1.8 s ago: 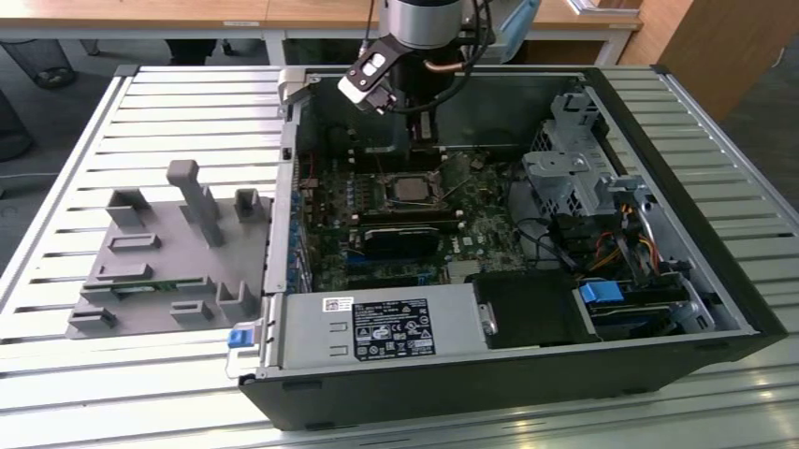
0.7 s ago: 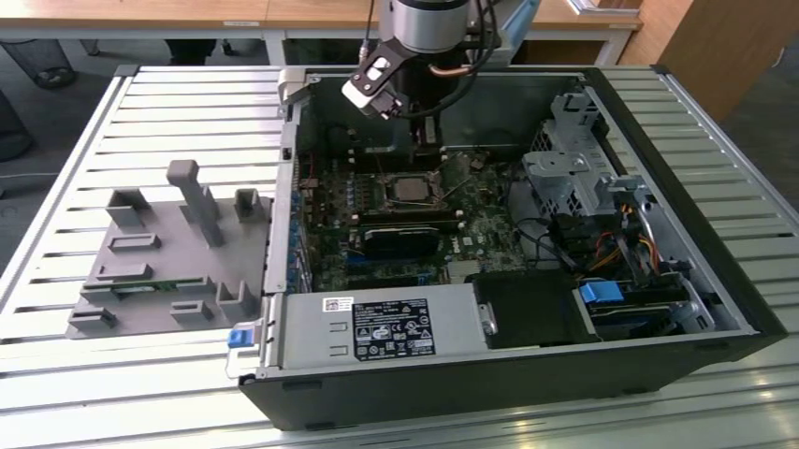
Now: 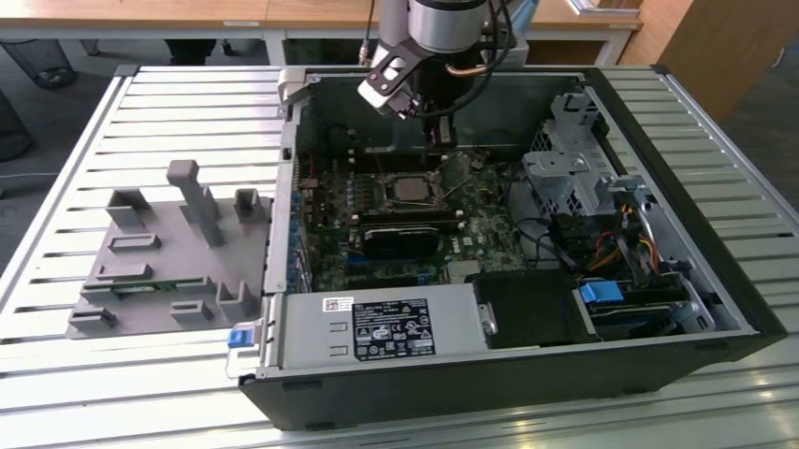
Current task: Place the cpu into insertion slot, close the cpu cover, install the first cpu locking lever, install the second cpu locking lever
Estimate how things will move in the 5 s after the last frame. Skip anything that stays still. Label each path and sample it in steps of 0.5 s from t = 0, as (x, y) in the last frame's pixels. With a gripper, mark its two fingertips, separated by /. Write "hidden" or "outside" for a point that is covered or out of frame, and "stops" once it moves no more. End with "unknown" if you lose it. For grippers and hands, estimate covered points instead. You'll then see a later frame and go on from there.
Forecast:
gripper: (430, 168)/(430, 167) (436, 167)/(436, 167) (439, 166)/(438, 166) (445, 166)/(445, 166) (452, 165)/(452, 165) (457, 165)/(457, 164) (461, 164)/(461, 164) (463, 163)/(463, 163) (467, 164)/(466, 163) stops

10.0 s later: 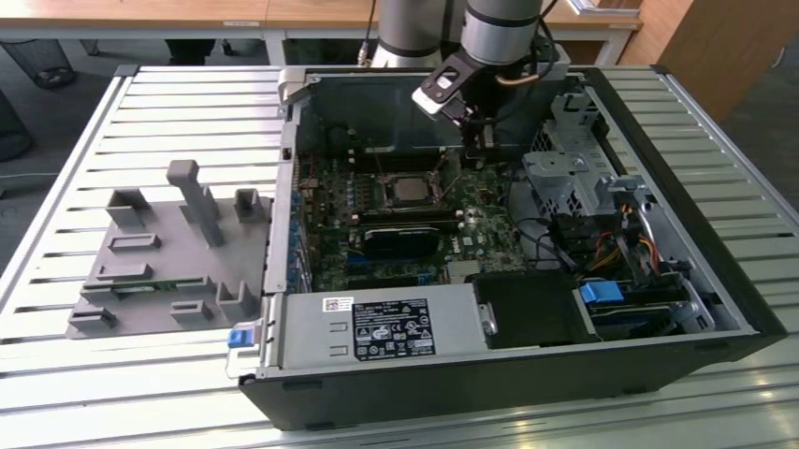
gripper: (466, 170)/(466, 170) (465, 170)/(465, 170) (462, 170)/(462, 170) (461, 170)/(461, 170) (461, 170)/(460, 170) (460, 170)/(460, 170) (459, 170)/(459, 170) (458, 170)/(458, 170) (457, 171)/(457, 170) (452, 171)/(452, 171) (445, 171)/(445, 171)

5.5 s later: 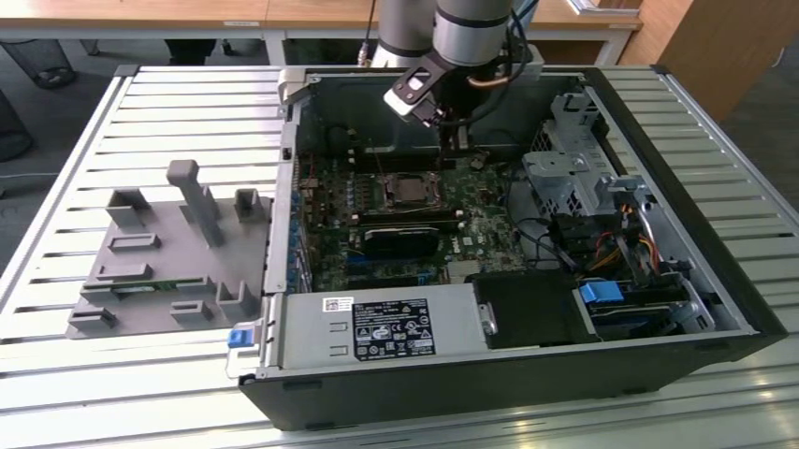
metal cpu socket cover: (432, 171) (430, 172) (427, 172) (425, 173) (423, 174) (421, 176) (418, 178) (416, 180) (414, 182) stops
gripper: (445, 172)/(445, 171) (443, 173)/(443, 172) (442, 174)/(442, 174) (439, 175)/(438, 175) (432, 178)/(432, 178) (422, 180)/(422, 180) (413, 181)/(413, 181) (406, 184)/(406, 184) (401, 187)/(401, 186) (397, 189)/(397, 189) (396, 191)/(396, 191)

